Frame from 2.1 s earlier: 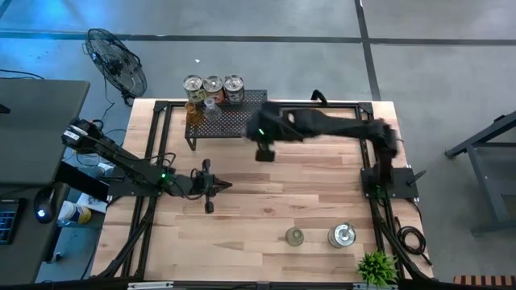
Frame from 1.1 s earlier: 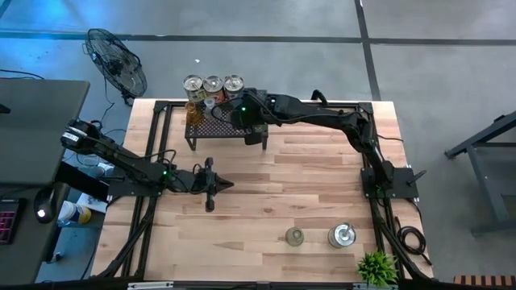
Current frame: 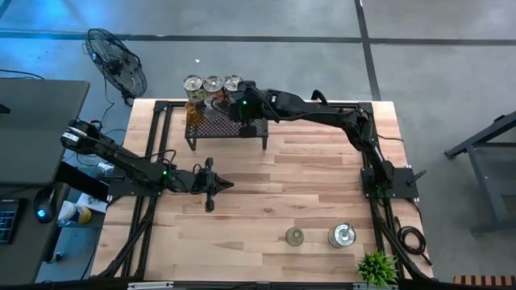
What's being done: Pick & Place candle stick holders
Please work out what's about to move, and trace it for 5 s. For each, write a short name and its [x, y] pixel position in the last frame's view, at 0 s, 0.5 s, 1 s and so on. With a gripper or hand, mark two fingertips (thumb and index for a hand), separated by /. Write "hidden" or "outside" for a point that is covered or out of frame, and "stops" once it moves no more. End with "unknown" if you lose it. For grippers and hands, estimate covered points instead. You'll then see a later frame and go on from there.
robot's right gripper: [235, 110]/[235, 106] [235, 109]/[235, 105] [255, 101]/[255, 101] [250, 111]/[250, 111] [244, 110]/[244, 110] [249, 106]/[249, 106] [241, 108]/[241, 108] [253, 123]/[253, 123] [297, 188]/[297, 188] [333, 227]/[333, 227] [331, 239]/[337, 235]

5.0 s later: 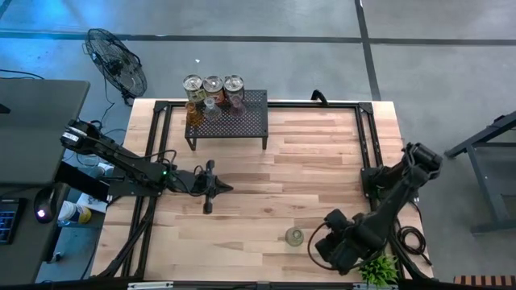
silver-topped can: hidden hidden hidden [293, 161] [293, 158] [293, 158] hidden hidden hidden [263, 94] [257, 92]
robot's right gripper: [331, 239]/[337, 235] [332, 236]/[333, 235] [313, 191]/[313, 191] [293, 165]/[294, 165] [296, 168]/[296, 161] [293, 167]/[293, 163] [291, 168]/[291, 167] [287, 157]/[287, 156] [279, 116]/[279, 116] [264, 98]/[264, 97] [259, 95]/[259, 95]

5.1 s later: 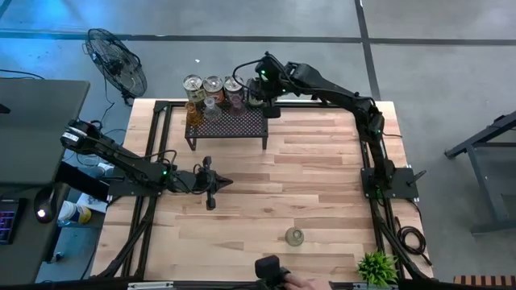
green glass candle holder: [294, 237] [294, 237] [294, 237] [294, 237] [294, 237] [294, 237] [294, 237] [294, 237] [294, 237] [294, 234] [286, 219]
robot's right gripper: [259, 95]/[259, 95] [257, 93]/[257, 93] [255, 94]/[255, 94] [254, 93]/[254, 88] [260, 117]/[260, 116] [251, 142]/[251, 142] [291, 176]/[291, 176] [297, 212]/[298, 210] [301, 245]/[299, 235] [296, 239]/[295, 233] [289, 218]/[289, 216]

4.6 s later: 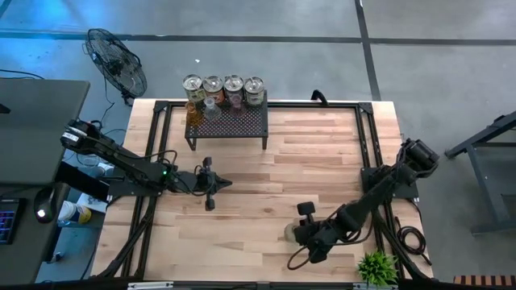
green glass candle holder: [293, 233] [285, 215] [267, 159] [256, 120] [254, 111] stops
robot's left gripper: [232, 184]/[232, 184] [231, 178]/[231, 178] [231, 179]/[231, 179] [231, 179]/[231, 179] [231, 179]/[231, 179] [231, 180]/[231, 180] [231, 181]/[231, 181] [224, 164]/[224, 164] [214, 148]/[214, 148] [200, 144]/[200, 144] [200, 142]/[200, 142]
robot's right gripper: [295, 236]/[294, 233] [287, 211]/[286, 210] [271, 155]/[271, 154] [260, 116]/[260, 115] [258, 110]/[257, 109] [257, 109]/[256, 105] [262, 114]/[262, 114] [288, 137]/[288, 137] [316, 143]/[316, 143] [325, 143]/[325, 143] [327, 142]/[327, 142]

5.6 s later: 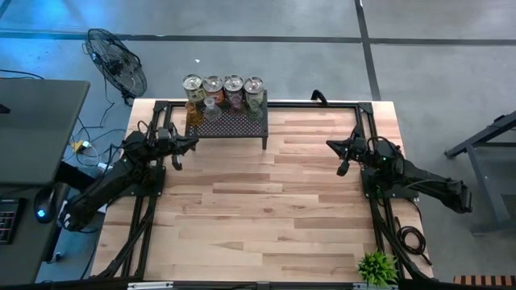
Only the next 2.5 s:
hand on the left: outside outside [54, 226]/[39, 207] [55, 215]/[46, 196] stops

